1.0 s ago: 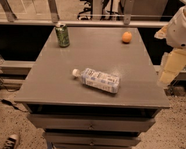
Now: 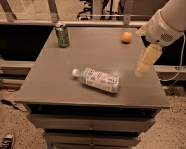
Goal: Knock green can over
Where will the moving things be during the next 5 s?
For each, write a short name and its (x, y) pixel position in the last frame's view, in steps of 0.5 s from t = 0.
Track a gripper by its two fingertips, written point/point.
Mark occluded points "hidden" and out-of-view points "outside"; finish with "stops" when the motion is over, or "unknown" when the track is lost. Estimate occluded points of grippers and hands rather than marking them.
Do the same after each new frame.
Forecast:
green can: (62, 35) (62, 35) (62, 35) (62, 35) (62, 35) (62, 35) (62, 35) (62, 35) (62, 35) (66, 33) (69, 30)
robot gripper: (139, 73)/(137, 33) (112, 64)/(113, 27) (97, 58)/(101, 24) (88, 53)/(96, 21) (80, 49)/(90, 19) (70, 45)/(83, 21) (62, 42)/(75, 23) (56, 40)/(67, 25) (53, 36)/(60, 27) (58, 33)/(62, 26) (62, 30)/(65, 25)

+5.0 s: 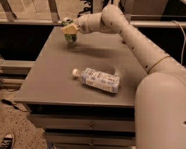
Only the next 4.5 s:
green can: (69, 30) (76, 29) (85, 34) (84, 40) (82, 47) (79, 48) (77, 49) (75, 50) stops
robot gripper: (62, 30)/(65, 25) (69, 30)/(72, 24) (80, 38)/(81, 30) (80, 45)/(81, 38) (80, 53)/(81, 45) (79, 56)/(79, 43) (78, 59)/(77, 42) (78, 61)/(75, 39) (80, 61)/(74, 35) (90, 57)/(93, 29)

